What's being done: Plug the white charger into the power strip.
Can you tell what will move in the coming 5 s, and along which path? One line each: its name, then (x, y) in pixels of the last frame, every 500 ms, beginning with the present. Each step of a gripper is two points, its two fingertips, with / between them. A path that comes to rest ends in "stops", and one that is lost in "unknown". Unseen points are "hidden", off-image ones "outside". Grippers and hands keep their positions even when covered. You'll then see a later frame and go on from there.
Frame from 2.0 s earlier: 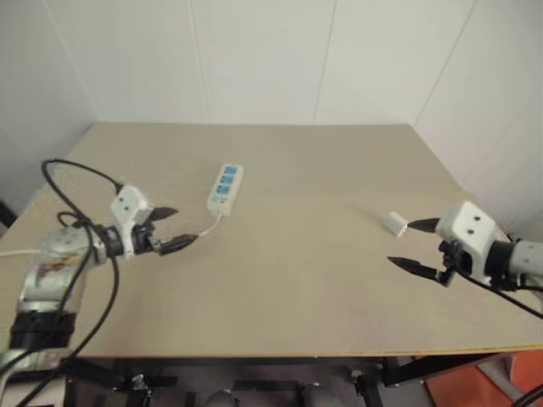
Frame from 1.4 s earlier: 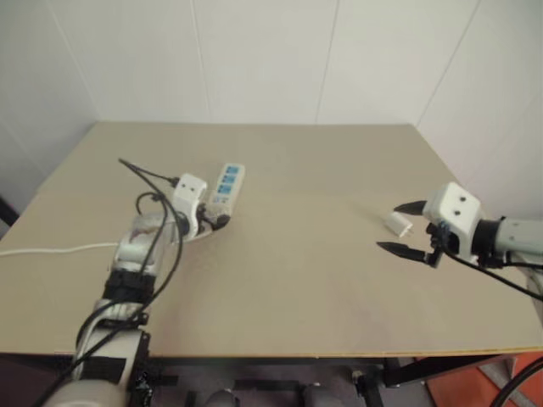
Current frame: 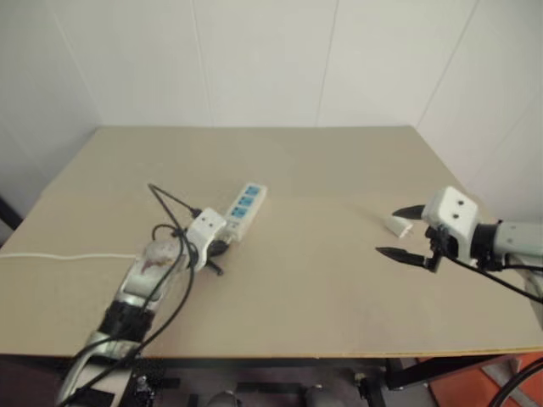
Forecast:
white power strip with blue sockets: (243, 211) (250, 228) (255, 241) (255, 243) (255, 243) (257, 243) (260, 242) (266, 242) (275, 243) (285, 256) (305, 278)
left gripper: (222, 238)/(229, 244) (213, 249)/(221, 265) (203, 254)/(213, 284) (221, 237)/(236, 266) (235, 236)/(253, 260) (233, 244)/(255, 266) (236, 246)/(258, 267) (242, 245)/(264, 264) (250, 244)/(269, 261) (256, 249)/(272, 273) (274, 263)/(281, 294)
right gripper: (391, 214)/(375, 248) (390, 219)/(376, 254) (388, 226)/(377, 261) (385, 225)/(374, 262) (384, 224)/(373, 262) (382, 224)/(371, 262) (381, 223)/(370, 261) (379, 221)/(368, 260) (382, 217)/(371, 255) (398, 208)/(384, 241) (403, 194)/(380, 210)

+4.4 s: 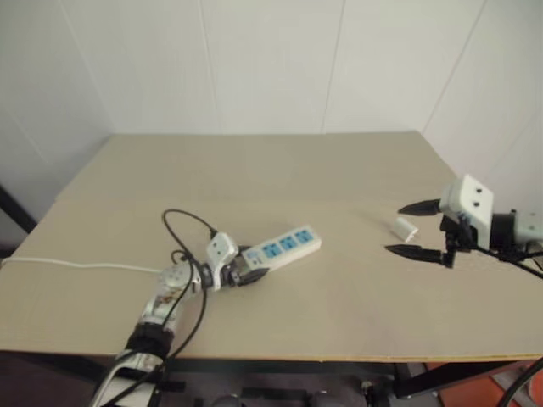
white power strip with blue sockets: (281, 251) (301, 274) (303, 277) (298, 279) (294, 282) (289, 285) (288, 285) (290, 285) stops
white charger: (404, 229) (402, 228) (401, 226) (396, 224) (390, 222) (385, 221) (387, 221) (393, 234) (389, 261) (386, 273) (386, 274)
left gripper: (253, 247)/(270, 269) (271, 260)/(279, 290) (271, 262)/(279, 294) (267, 264)/(276, 296) (261, 269)/(271, 302) (257, 271)/(266, 304) (257, 272)/(266, 305) (258, 272)/(267, 305) stops
right gripper: (397, 211)/(384, 247) (402, 197)/(381, 216) (403, 209)/(385, 223) (400, 210)/(383, 221) (397, 218)/(378, 226) (391, 220)/(379, 227) (393, 220)/(383, 226) (401, 233)/(390, 240) (399, 258)/(389, 268) (398, 270)/(382, 289) (397, 269)/(378, 293)

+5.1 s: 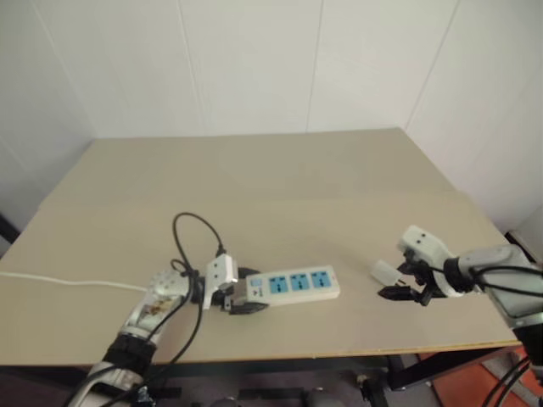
white charger: (386, 274) (387, 276) (391, 278) (392, 279) (393, 276) (375, 259) (327, 221) (294, 231) (282, 254) (276, 264) (274, 263)
right gripper: (396, 269)/(378, 293) (387, 237)/(370, 259) (384, 257)/(370, 271) (385, 264)/(371, 277) (386, 268)/(373, 280) (367, 253)/(359, 261) (318, 214)/(312, 223) (285, 221)/(279, 233) (275, 242)/(267, 256) (270, 252)/(261, 267) (268, 251)/(260, 265)

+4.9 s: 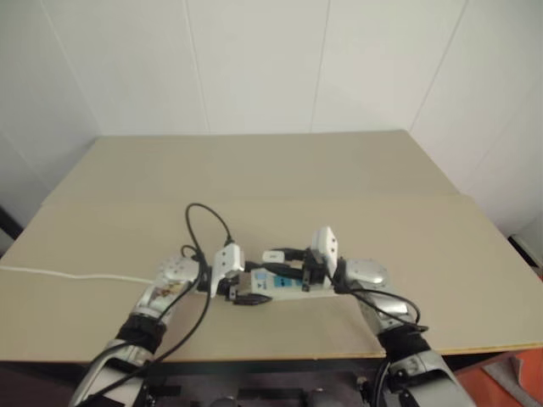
white charger: (274, 263) (276, 264) (277, 266) (277, 268) (278, 270) (281, 272) stops
left gripper: (266, 267)/(273, 298) (266, 267)/(272, 298) (265, 268)/(272, 299) (264, 268)/(271, 301) (263, 270)/(270, 303) (262, 270)/(270, 304) (260, 271)/(267, 304) (259, 274)/(265, 308) (257, 276)/(262, 312) (253, 276)/(257, 314) (238, 257)/(240, 297)
right gripper: (268, 251)/(260, 265) (270, 252)/(262, 265) (271, 253)/(264, 268) (272, 255)/(265, 270) (272, 258)/(266, 273) (275, 259)/(269, 276) (273, 260)/(266, 277) (280, 262)/(275, 284) (287, 263)/(283, 291) (295, 261)/(294, 293) (337, 246)/(335, 279)

